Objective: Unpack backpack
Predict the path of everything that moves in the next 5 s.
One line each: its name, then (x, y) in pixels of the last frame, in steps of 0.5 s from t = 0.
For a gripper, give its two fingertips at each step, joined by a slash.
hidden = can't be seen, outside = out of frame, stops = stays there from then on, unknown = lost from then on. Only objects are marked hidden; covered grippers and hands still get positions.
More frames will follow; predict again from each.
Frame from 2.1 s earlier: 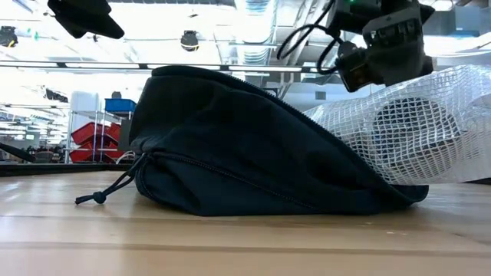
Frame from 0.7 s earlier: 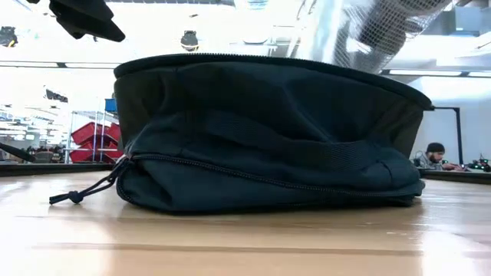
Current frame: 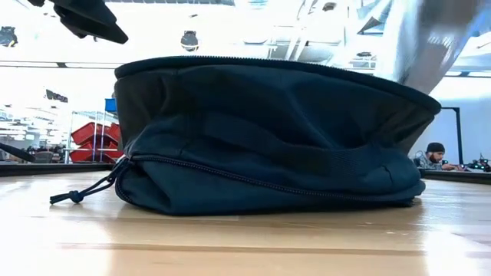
dark navy backpack: (272, 135) (284, 140) (247, 138) (191, 141) (189, 141) (189, 141) (189, 141) (189, 141) (189, 141) (195, 139) (144, 139)
clear mesh zipper pouch: (430, 46) (437, 123) (433, 100) (434, 135) (438, 155) (433, 166) stops
left gripper: (127, 39)/(123, 43) (128, 39)/(124, 43) (134, 41)/(129, 46) (136, 44)/(131, 49) (142, 48)/(137, 52) (167, 51)/(161, 57) (204, 54)/(193, 64) (199, 80)/(189, 85) (185, 103)/(170, 107) (167, 125)/(155, 126) (134, 121)/(127, 122)
right gripper: outside (456, 63)/(450, 64) (433, 31)/(426, 32) (462, 58)/(455, 56) (446, 44)/(439, 38) (366, 17)/(357, 13) (331, 5)/(325, 7) (341, 26)/(335, 23) stops

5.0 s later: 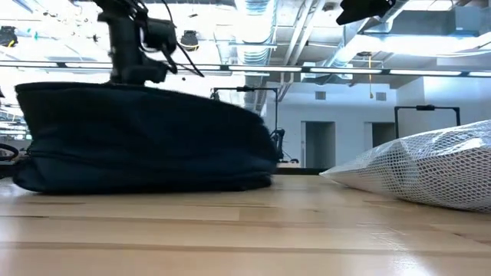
dark navy backpack: (144, 139) (111, 143) stops
clear mesh zipper pouch: (433, 166) (433, 166) (433, 166) (433, 166) (433, 166) (433, 166) (433, 166) (433, 166) (400, 160) (300, 154) (252, 157)
left gripper: (134, 121)/(127, 122) (122, 114)/(117, 114) (130, 108)/(124, 107) (137, 89)/(126, 88) (187, 53)/(176, 61) (216, 74)/(207, 84) (200, 89)/(191, 96) (163, 90)/(155, 93) (163, 79)/(159, 84) (175, 79)/(171, 83) (173, 81)/(170, 86)
right gripper: (341, 25)/(335, 22) (337, 33)/(332, 29) (336, 31)/(330, 28) (334, 28)/(329, 24) (333, 31)/(329, 27) (346, 53)/(341, 49) (415, 73)/(408, 71) (489, 80)/(480, 79) outside (358, 80)/(330, 61) (334, 74)/(311, 63)

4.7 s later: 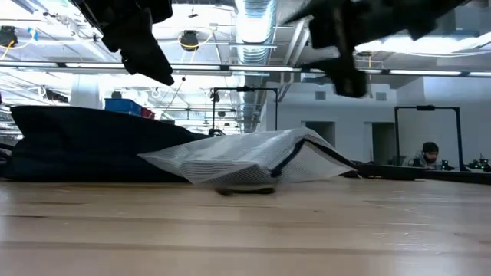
clear mesh zipper pouch: (252, 157) (252, 157) (252, 157) (279, 138) (312, 118) (336, 106) (361, 94) (361, 88) (364, 94) (362, 96) (353, 93)
left gripper: (173, 81)/(170, 85) (173, 81)/(170, 86) (168, 85)/(164, 90) (165, 89)/(161, 93) (176, 93)/(172, 98) (194, 99)/(191, 104) (213, 105)/(210, 110) (242, 69)/(236, 80) (222, 67)/(217, 80) (222, 50)/(217, 71) (201, 29)/(194, 84)
right gripper: (301, 67)/(281, 23) (357, 79)/(331, 89) (336, 150)/(323, 143) (348, 123)/(341, 116) outside outside outside outside outside outside outside

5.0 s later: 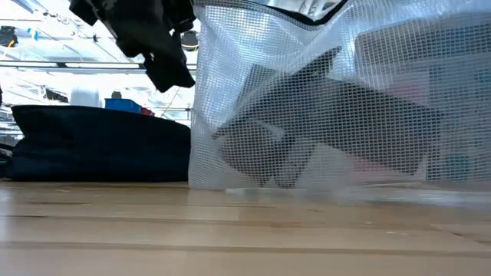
clear mesh zipper pouch: (353, 93) (352, 93) (352, 94) (351, 94) (350, 93) (348, 89) (352, 88) (349, 90) (338, 94) (324, 101) (311, 109)
left gripper: (201, 29)/(194, 84) (209, 25)/(202, 68) (216, 20)/(209, 52) (224, 16)/(217, 36) (227, 13)/(220, 26) (226, 17)/(220, 23) (227, 15)/(222, 20) (235, 15)/(230, 21) (245, 21)/(241, 25) (239, 26)/(235, 30) (233, 31)/(229, 36)

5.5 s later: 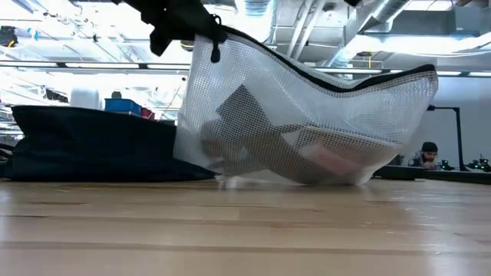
clear mesh zipper pouch: (298, 117) (297, 117) (295, 117) (294, 116) (293, 113) (294, 115) (290, 121) (292, 116) (294, 110) (295, 102) (305, 96)
left gripper: (227, 37)/(222, 41) (227, 38)/(222, 41) (226, 38)/(221, 42) (226, 36)/(222, 40) (229, 24)/(225, 28) (232, 29)/(228, 33) (231, 47)/(227, 50) (233, 34)/(229, 37) (236, 22)/(232, 25) (236, 8)/(231, 11) (230, 6)/(226, 8)
right gripper: outside outside outside (236, 57)/(218, 43) (228, 57)/(213, 46) (225, 46)/(219, 41) (238, 5)/(235, 2) (264, 6)/(260, 2) (290, 7)/(286, 2) (319, 4)/(315, 1) (364, 0)/(360, 0)

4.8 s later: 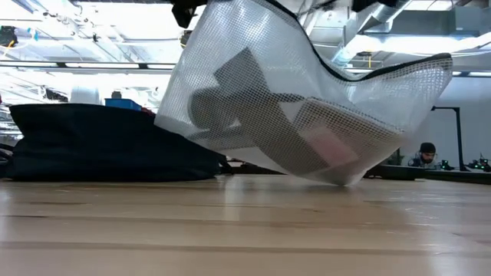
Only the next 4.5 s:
clear mesh zipper pouch: (295, 96) (320, 97) (319, 98) (319, 98) (307, 112) (303, 111) (305, 108) (304, 108) (303, 107) (302, 102)
left gripper: (234, 0)/(229, 2) (225, 14)/(221, 18) (219, 37)/(215, 40) (219, 37)/(215, 41) (219, 36)/(215, 40) (223, 29)/(219, 32) (223, 29)/(219, 31) (223, 31)/(219, 34) (224, 30)/(220, 33) (229, 28)/(225, 32)
right gripper: (338, 1)/(334, 0) (404, 0)/(399, 0) outside outside outside (303, 50)/(292, 37) (294, 44)/(284, 17) (293, 40)/(284, 8) (301, 39)/(292, 15) (296, 32)/(288, 2)

